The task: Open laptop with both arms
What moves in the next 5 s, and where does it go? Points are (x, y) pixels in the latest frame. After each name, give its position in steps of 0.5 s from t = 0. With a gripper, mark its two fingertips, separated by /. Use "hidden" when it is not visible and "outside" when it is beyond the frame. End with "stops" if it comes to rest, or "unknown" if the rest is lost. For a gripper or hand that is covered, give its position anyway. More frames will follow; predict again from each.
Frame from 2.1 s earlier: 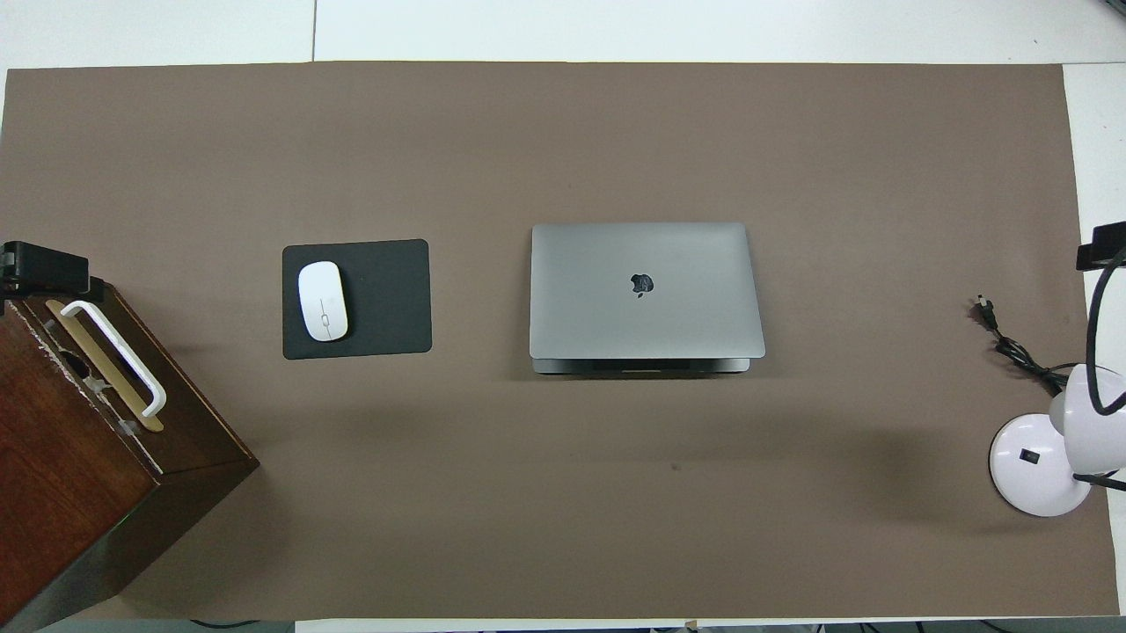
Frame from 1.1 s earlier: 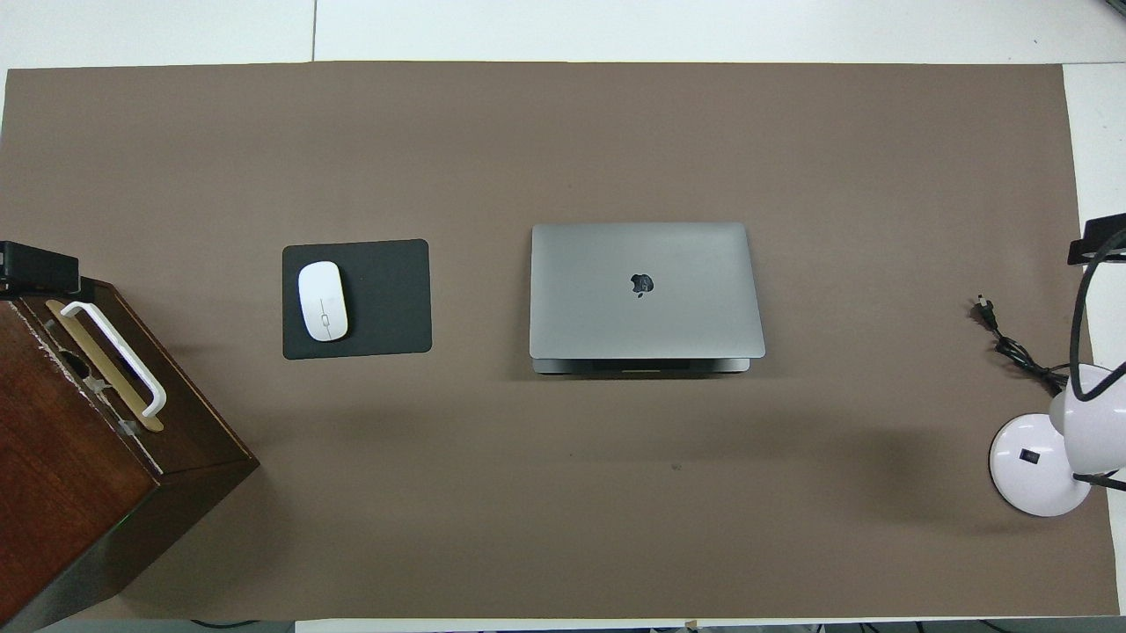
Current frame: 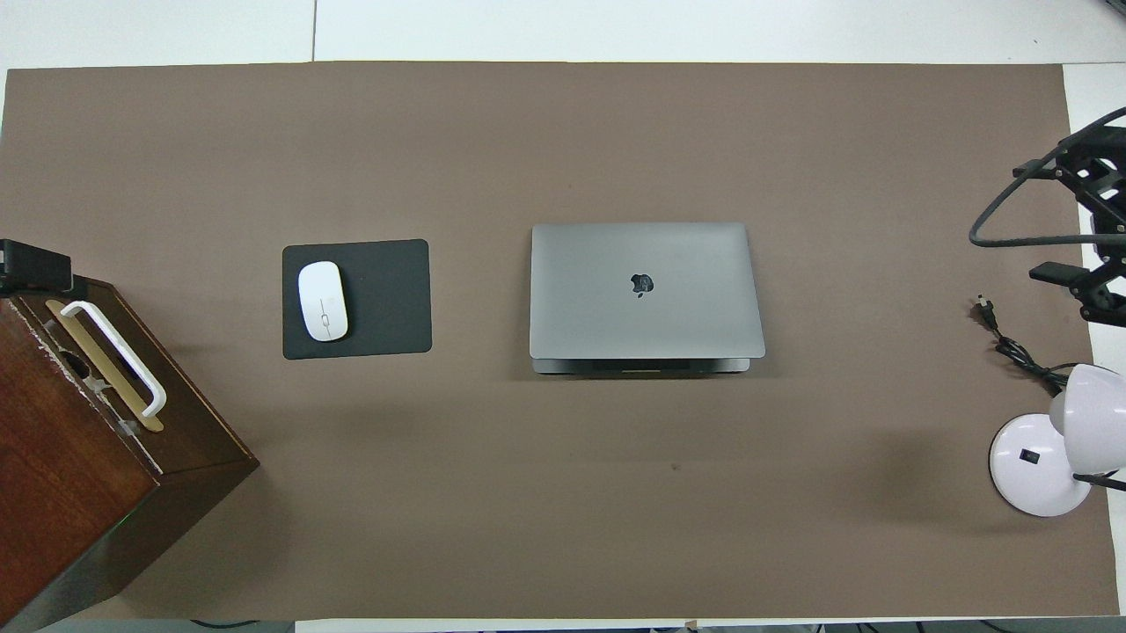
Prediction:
robot's left gripper: (78, 287)/outside (48, 291)/(37, 293) (49, 262)/(48, 262) (100, 240)/(100, 241) (165, 244)/(164, 244) (259, 271)/(258, 271) (360, 304)/(360, 304) (440, 334)/(439, 334) (496, 354)/(495, 354) (536, 394)/(536, 394) (554, 418)/(553, 418)
robot's right gripper: (1040, 265)/(1025, 172) (993, 286)/(996, 192) (950, 294)/(967, 199) (914, 319)/(927, 232) (874, 331)/(889, 250) (826, 332)/(847, 252) (765, 354)/(780, 281) (747, 379)/(756, 309) (710, 395)/(723, 327) (700, 405)/(713, 341) (684, 407)/(696, 344)

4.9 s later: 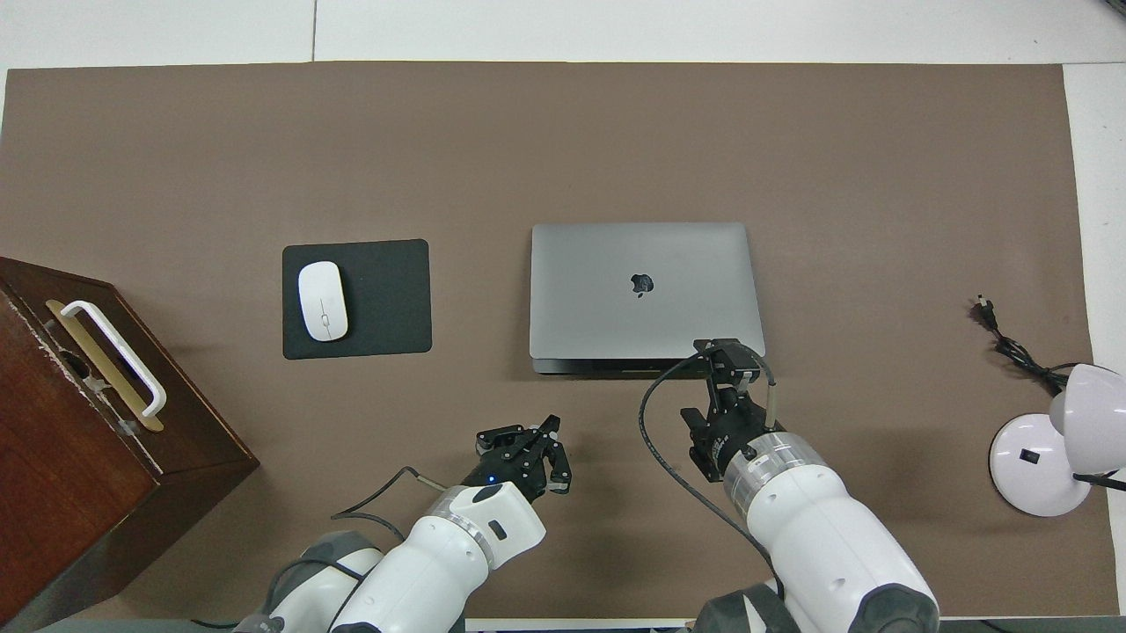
robot's left gripper: (555, 419)/(554, 418) (560, 405)/(559, 404) (558, 381)/(557, 381) (556, 369)/(556, 369) stops
robot's right gripper: (686, 407)/(698, 344) (674, 400)/(687, 340) (678, 386)/(695, 327) (684, 379)/(703, 321) (691, 364)/(710, 306) (690, 357)/(709, 298) (689, 353)/(707, 294) (699, 347)/(715, 288) (695, 330)/(712, 269) (701, 320)/(716, 258) (707, 309)/(721, 248)

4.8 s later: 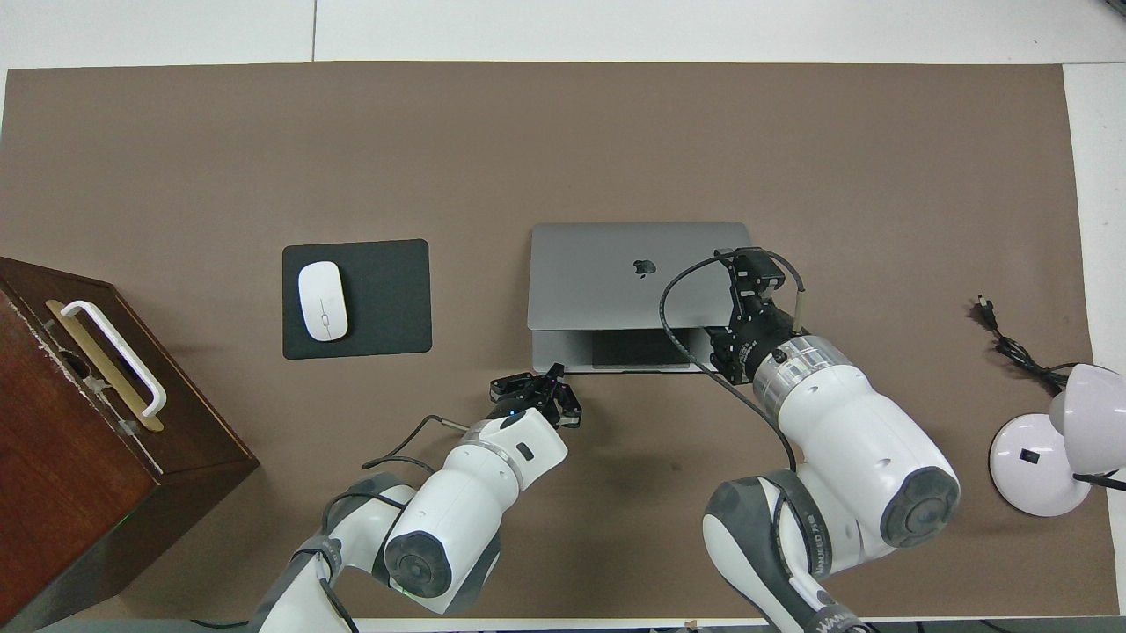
robot's right gripper: (706, 315)/(720, 253) (709, 302)/(723, 239) (710, 283)/(725, 218) (731, 257)/(747, 188) (753, 238)/(770, 167) (766, 209)/(785, 133) (775, 201)/(794, 125) (783, 192)/(804, 114) (830, 137)/(848, 58) (953, 65)/outside outside/(1086, 6)

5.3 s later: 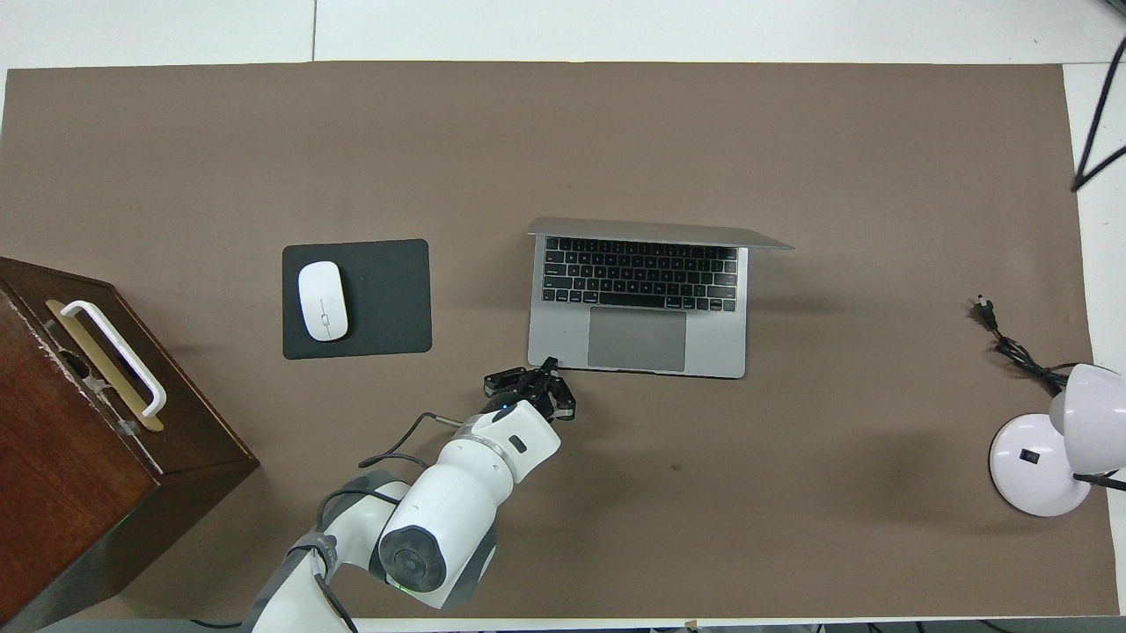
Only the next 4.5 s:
robot's left gripper: (553, 360)/(552, 359) (552, 375)/(551, 375) (555, 388)/(554, 388) (531, 380)/(531, 380) (447, 358)/(447, 358) (266, 346)/(266, 346) (76, 364)/(75, 364) (72, 368)/(8, 364) (63, 351)/outside (74, 321)/outside
robot's right gripper: outside outside/(1113, 161) (1109, 230)/(1013, 224) (1074, 260)/(976, 253) (1073, 261)/(977, 254) (1058, 257)/(959, 258) (1072, 243)/(971, 249) (1092, 235)/(988, 252) stops

